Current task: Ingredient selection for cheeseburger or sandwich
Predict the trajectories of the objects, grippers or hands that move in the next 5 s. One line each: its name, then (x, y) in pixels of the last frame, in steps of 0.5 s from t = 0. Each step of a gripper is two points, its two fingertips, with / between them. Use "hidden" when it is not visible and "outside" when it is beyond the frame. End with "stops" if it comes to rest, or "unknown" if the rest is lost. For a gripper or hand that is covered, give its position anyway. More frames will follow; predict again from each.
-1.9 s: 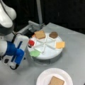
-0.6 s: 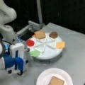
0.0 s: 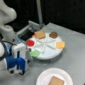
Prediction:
gripper: (30, 60)/(31, 50) (30, 60)/(31, 50) (31, 59)/(32, 49) (31, 58)/(32, 49) (33, 57)/(33, 48) (33, 57)/(33, 47) (33, 56)/(33, 47) (33, 56)/(33, 47) (33, 54)/(33, 50) (33, 53)/(33, 52) (32, 53)/(32, 52)

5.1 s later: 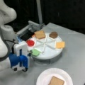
green lettuce leaf: (35, 53) (33, 54) (32, 54) (33, 55) (35, 55) (38, 60) (42, 64) (46, 67) (49, 70) (53, 74) (56, 77)
gripper: (32, 53)/(32, 52) (30, 54)/(30, 54) (29, 55)/(29, 54) (29, 55)/(29, 54) (32, 56)/(32, 55) (34, 60)/(34, 60) (38, 64)/(38, 64) (43, 67)/(43, 67) (46, 72)/(46, 71) (49, 74)/(49, 73) (53, 77)/(53, 76)

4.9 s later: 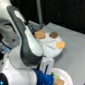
green lettuce leaf: (56, 76) (57, 80) (58, 83) (58, 83) (58, 83) (58, 82) stops
gripper: (52, 76)/(52, 75) (54, 79)/(54, 79) (55, 83)/(55, 83) (55, 84)/(55, 83) (55, 83)/(55, 83) outside/(55, 81) outside/(56, 77) outside/(56, 74) (51, 81)/(57, 67) (47, 72)/(53, 59) (44, 63)/(51, 51)

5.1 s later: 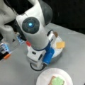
gripper: (43, 61)/(50, 50) (42, 52)/(49, 43) (42, 48)/(49, 40) (39, 44)/(46, 37) (40, 46)/(47, 39) (42, 45)/(49, 38) (41, 46)/(48, 39) (41, 46)/(47, 40) (41, 46)/(48, 41) (41, 47)/(48, 41) (42, 47)/(48, 41)

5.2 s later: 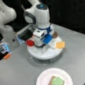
red tomato slice: (30, 43) (30, 43) (30, 43) (30, 43) (30, 43) (30, 43) (30, 45) (30, 46) (30, 47) (31, 49) (32, 50)
bread slice: hidden hidden hidden hidden hidden hidden hidden (36, 37) (35, 37) (34, 38) (33, 39)
brown burger patty: (54, 35) (54, 35) (54, 35) (54, 35) (54, 35) (53, 35) (52, 34) (50, 34) (48, 34) hidden hidden
yellow cheese slice: (60, 45) (60, 45) (60, 45) (60, 45) (60, 45) (60, 44) (60, 43) (60, 42) (60, 41) (59, 39) (58, 38)
gripper: (42, 47)/(49, 41) (43, 47)/(49, 41) (42, 47)/(48, 41) (42, 48)/(47, 42) (42, 48)/(47, 42) (42, 48)/(48, 42) (43, 48)/(47, 42) (44, 48)/(46, 41) (45, 48)/(46, 41) (46, 48)/(45, 41) (47, 47)/(45, 41)

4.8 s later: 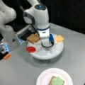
red tomato slice: (31, 49) (33, 52) (34, 52) (35, 53) (35, 53) stops
bread slice: (33, 39) (32, 41) (31, 42) (31, 42) (31, 42) stops
yellow cheese slice: (59, 39) (57, 37) (56, 36) (55, 36) (55, 36) stops
gripper: (46, 48)/(45, 41) (48, 47)/(45, 41) (48, 47)/(45, 41) (49, 47)/(44, 41) (49, 47)/(44, 41) (49, 46)/(44, 40) (49, 43)/(45, 38) (46, 39)/(43, 34) (43, 37)/(45, 30) (41, 41)/(46, 33) (38, 46)/(44, 37)

